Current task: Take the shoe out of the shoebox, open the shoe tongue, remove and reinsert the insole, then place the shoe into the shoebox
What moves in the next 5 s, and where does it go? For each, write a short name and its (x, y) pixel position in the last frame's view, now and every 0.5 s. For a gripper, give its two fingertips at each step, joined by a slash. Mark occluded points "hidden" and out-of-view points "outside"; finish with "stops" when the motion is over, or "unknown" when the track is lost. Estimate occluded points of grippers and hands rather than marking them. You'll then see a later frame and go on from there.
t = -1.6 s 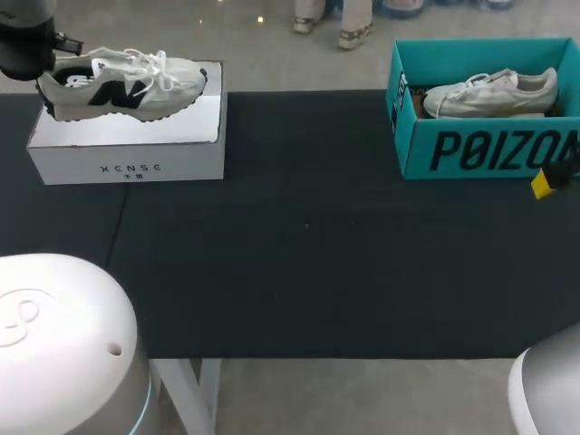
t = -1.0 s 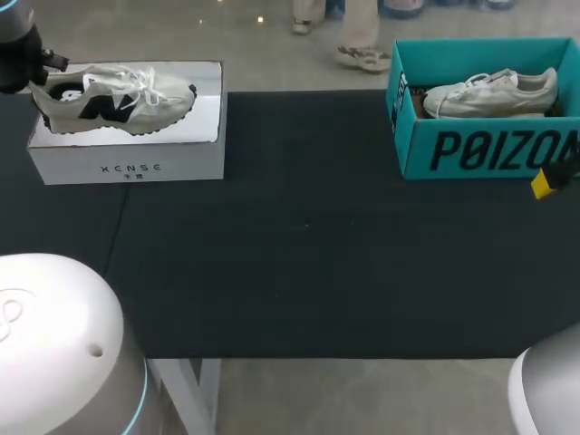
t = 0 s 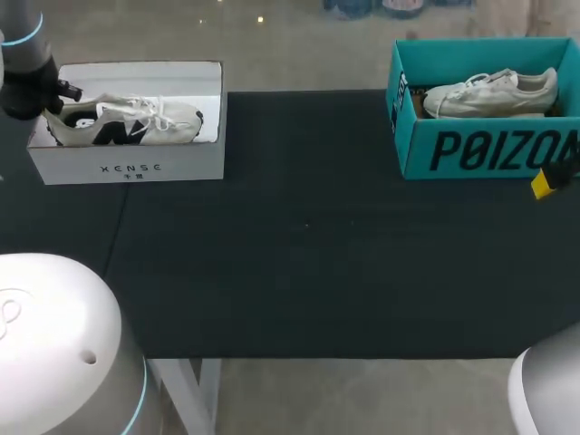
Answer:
white sneaker with black markings: (124, 124) (128, 132) (131, 139) stops
robot's left gripper: (54, 116)/(50, 115) (59, 127)/(56, 126) (65, 133)/(62, 132) (72, 125)/(54, 120) (92, 113)/(50, 105) (88, 113)/(45, 104) stops
robot's right gripper: (535, 193)/outside (535, 193)/outside (535, 193)/outside (535, 193)/outside (535, 194)/outside (535, 194)/outside (549, 170)/outside (543, 136)/outside (524, 112)/(570, 109) (516, 91)/(561, 88) (520, 84)/(565, 81)

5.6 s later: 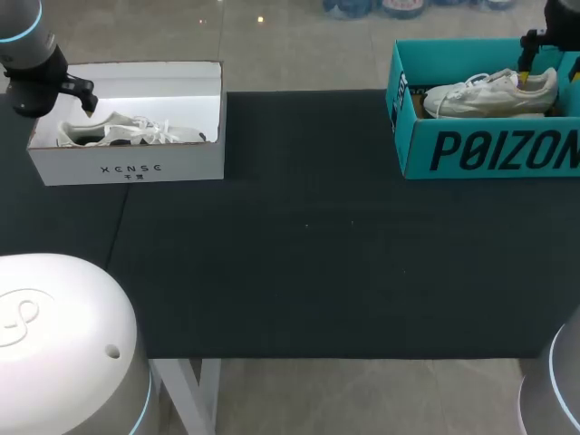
plain white sneaker: (492, 97) (492, 97) (492, 97) (492, 97) (492, 97) (492, 96) (491, 95) (496, 82) (509, 51) (508, 52) (504, 63)
robot's right gripper: (525, 79)/(567, 79) (525, 75)/(567, 74) (532, 70)/(572, 69) (530, 78)/(569, 78) (526, 85)/(565, 84) (534, 84)/(560, 83) (547, 82)/(550, 82) (556, 71)/(560, 71) (576, 35)/(578, 35) outside outside

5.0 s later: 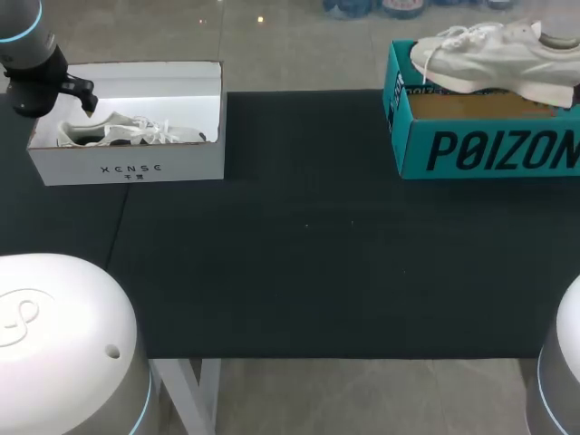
plain white sneaker: (504, 63) (483, 104) (461, 146) (440, 184) (418, 204) (396, 219) (373, 234) (368, 239) stops
robot's right gripper: outside (553, 121)/(558, 122) (546, 131)/(552, 131) (528, 158)/(533, 159) (490, 207)/(495, 208) (462, 229)/(466, 229) (443, 219)/(448, 220) (436, 228)/(440, 228) (426, 223)/(447, 225) (419, 219)/(464, 208) (436, 235)/(468, 205)

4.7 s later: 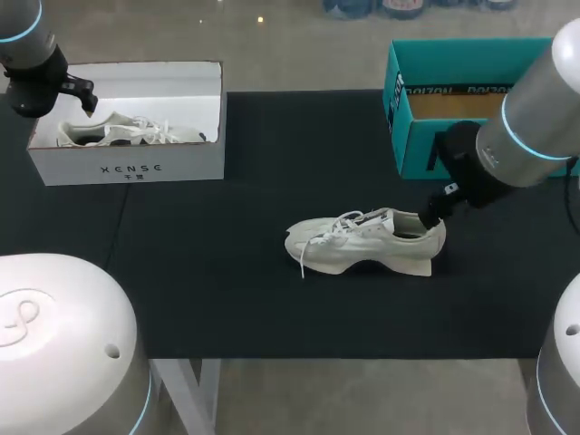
robot's right gripper: (426, 226)/(467, 207) (441, 239)/(466, 205) (470, 226)/(484, 186) (508, 229)/(500, 184) (506, 225)/(498, 181) (504, 224)/(496, 180) (523, 235)/(513, 195) (515, 242)/(502, 204) (502, 253)/(490, 216) (479, 264)/(471, 227) (459, 264)/(452, 228)

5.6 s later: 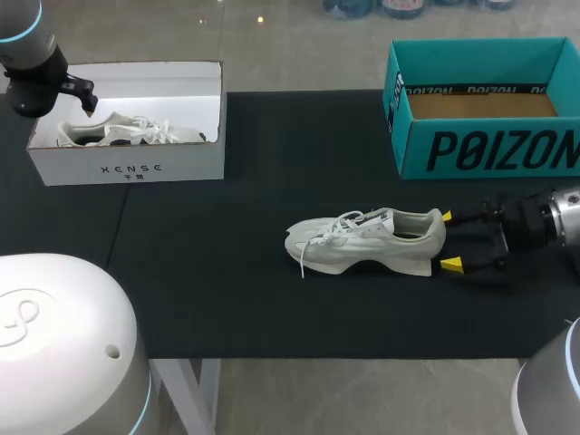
robot's left gripper: (88, 113)/(45, 104) (88, 113)/(45, 104) (88, 113)/(45, 104) (88, 113)/(45, 104) (88, 113)/(45, 104) (124, 122)/(79, 121) (181, 134)/(137, 150) (183, 133)/(139, 147) (206, 143)/(167, 166) (257, 165)/(233, 202) (277, 171)/(259, 208)
robot's right gripper: (441, 264)/(435, 229) (427, 264)/(421, 230) (424, 268)/(417, 235) stops

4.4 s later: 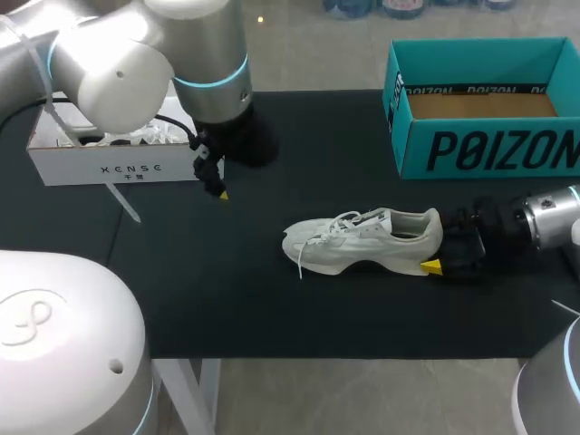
robot's left gripper: (247, 157)/(220, 193) (276, 171)/(258, 208) (278, 170)/(259, 207) (299, 185)/(298, 226) (316, 199)/(336, 235) (325, 200)/(347, 234) (317, 200)/(351, 228) (336, 221)/(383, 231) (345, 225)/(392, 230) (352, 222)/(398, 228) (354, 218)/(398, 226)

